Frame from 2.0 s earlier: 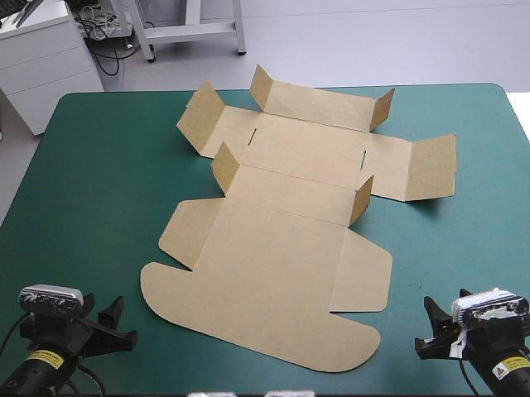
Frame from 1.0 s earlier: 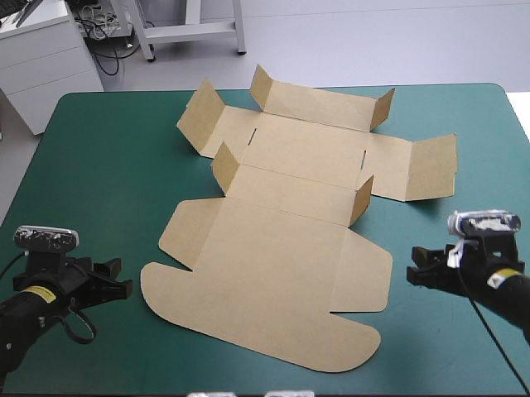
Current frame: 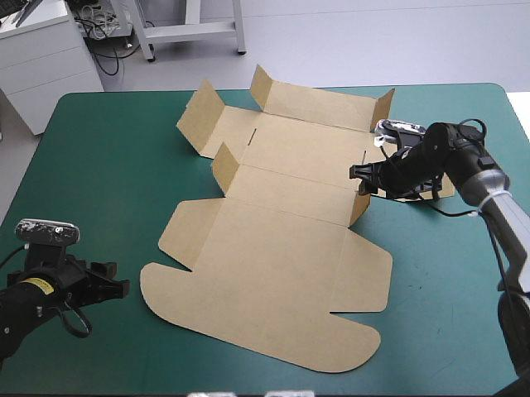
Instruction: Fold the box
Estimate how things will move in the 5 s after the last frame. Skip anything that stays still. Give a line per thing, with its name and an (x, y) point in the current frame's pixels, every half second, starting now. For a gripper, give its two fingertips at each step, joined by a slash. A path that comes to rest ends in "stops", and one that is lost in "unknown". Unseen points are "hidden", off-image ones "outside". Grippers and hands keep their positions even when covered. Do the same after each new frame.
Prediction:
brown cardboard box: (290, 222) (296, 226) (301, 229) (310, 237) (315, 247) (314, 252) (316, 257) stops
left gripper: (89, 267)/(115, 264) (89, 268)/(115, 265) (89, 269)/(114, 265) (88, 272)/(112, 269) (87, 276)/(111, 275) (86, 279)/(109, 280) (87, 279)/(109, 281) (95, 277)/(117, 279) (103, 274)/(125, 277) (118, 269)/(136, 277) (141, 255)/(149, 276)
right gripper: (361, 194)/(383, 194) (365, 196)/(379, 196) (368, 199)/(374, 198) (359, 192)/(364, 190) (342, 182)/(346, 179) (322, 181)/(325, 177) (322, 183)/(325, 178) (341, 183)/(349, 176) (360, 184)/(373, 174) (387, 205)/(408, 193) (426, 263)/(460, 252)

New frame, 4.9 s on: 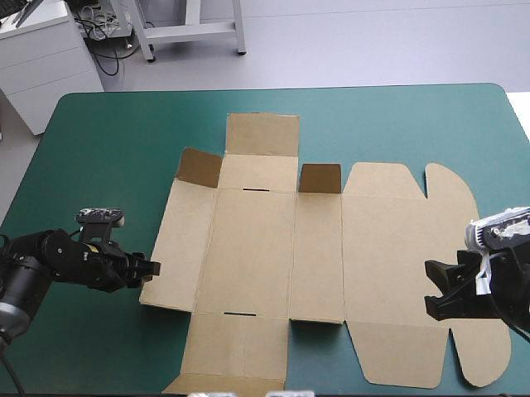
brown cardboard box: (316, 257) (316, 257) (316, 257) (316, 257) (317, 256) (319, 250) (319, 240) (280, 237) (291, 244) (296, 248) (296, 249)
left gripper: (142, 256)/(150, 278) (139, 248)/(145, 264) (156, 259)/(164, 264) (182, 267)/(190, 267) (185, 266)/(187, 265) (185, 236)/(187, 234) (204, 167)/(207, 167) (231, 127)/(234, 131) (241, 145)/(244, 149) (247, 154)/(249, 157) (246, 155)/(249, 158)
right gripper: (426, 263)/(460, 252) (426, 265)/(460, 254) (426, 264)/(460, 253) (425, 262)/(459, 250) (425, 259)/(459, 248) (429, 256)/(463, 244) (429, 252)/(463, 241) (427, 247)/(461, 236) (453, 238)/(487, 233) (447, 209)/(479, 206) (414, 139)/(438, 138)

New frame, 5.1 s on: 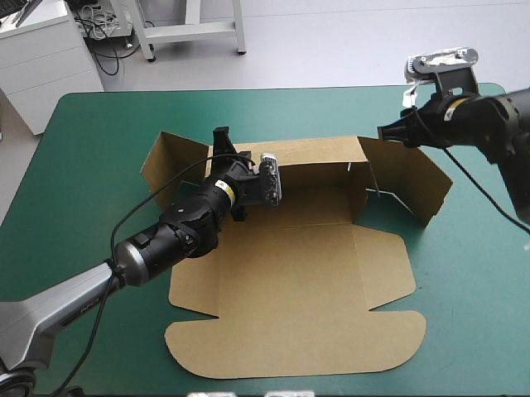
brown cardboard box: (296, 249) (295, 249) (294, 250) (292, 250) (289, 251) (287, 250) stops
left gripper: (246, 155)/(248, 158) (246, 154)/(248, 158) (245, 154)/(248, 157) (245, 153)/(247, 157) (244, 153)/(247, 156) (244, 147)/(246, 150) stops
right gripper: (402, 115)/(425, 115) (402, 123)/(418, 123) (400, 132)/(410, 132) (394, 147)/(402, 149) (388, 162)/(394, 165) (391, 165)/(397, 169) (403, 166)/(408, 171) (434, 118)/(440, 121) (412, 115)/(420, 118) (386, 134)/(392, 137) (381, 142)/(387, 146)

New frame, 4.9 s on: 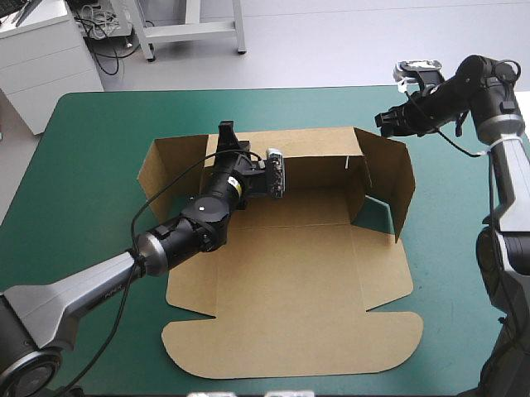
brown cardboard box: (286, 249) (283, 251) (282, 251) (282, 251) (281, 251) (281, 253) (288, 261) (292, 263) (299, 259) (308, 252) (320, 248)
left gripper: (245, 144)/(248, 147) (245, 144)/(248, 147) (245, 144)/(248, 147) (245, 144)/(248, 147) (244, 143)/(246, 147) (247, 141)/(248, 163) (271, 137)/(269, 173) (290, 150)/(291, 191) (201, 143)/(212, 167) (64, 123)/(87, 120) (46, 172)/(72, 173)
right gripper: (382, 134)/(388, 137) (378, 162)/(383, 166) (368, 182)/(370, 187) (352, 194)/(355, 199) (339, 183)/(341, 187) (344, 175)/(346, 180) (343, 171)/(345, 178) (346, 170)/(349, 176) (354, 167)/(358, 172) (363, 161)/(367, 165) (380, 148)/(385, 151)

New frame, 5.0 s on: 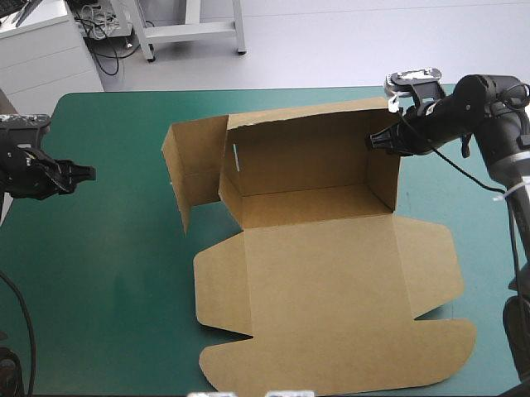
brown cardboard box: (320, 247) (313, 250) (312, 250) (316, 232) (316, 229) (316, 229) (317, 226) (318, 222) (322, 179) (304, 160) (298, 158)
left gripper: (46, 176)/(72, 178) (49, 190)/(74, 196) (50, 190)/(75, 196) (53, 190)/(78, 195) (62, 188)/(85, 193) (63, 187)/(87, 193) (65, 187)/(88, 192) (66, 186)/(88, 192) (80, 173)/(96, 183) (125, 148)/(131, 153) (161, 120)/(164, 125)
right gripper: (381, 147)/(386, 150) (381, 154)/(386, 155) (371, 157)/(377, 158) (361, 138)/(368, 140) (362, 130)/(371, 133) (349, 146)/(359, 146) (357, 145)/(365, 145) (368, 142)/(374, 142) (396, 105)/(401, 105) (394, 81)/(400, 81) (390, 77)/(396, 77)

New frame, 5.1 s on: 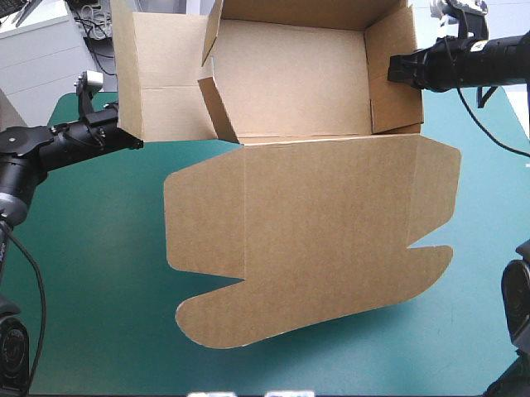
brown cardboard box: (297, 158) (311, 162) (318, 165) (318, 166) (319, 172) (321, 189) (306, 193) (293, 208) (293, 214) (293, 221) (291, 224)
left gripper: (166, 116)/(169, 121) (199, 96)/(202, 101) (207, 84)/(210, 90) (209, 79)/(212, 85) (220, 87)/(222, 93) (245, 105)/(246, 112) (242, 112)/(243, 119) (228, 126)/(232, 130) (220, 139)/(229, 142) (214, 150)/(224, 150) (210, 156)/(219, 155)
right gripper: (389, 77)/(395, 77) (390, 82)/(396, 82) (391, 87)/(397, 87) (391, 88)/(397, 88) (390, 92)/(396, 92) (386, 101)/(392, 101) (371, 108)/(377, 108) (353, 124)/(359, 124) (352, 132)/(358, 132) (349, 142)/(356, 142) (347, 147)/(354, 147)

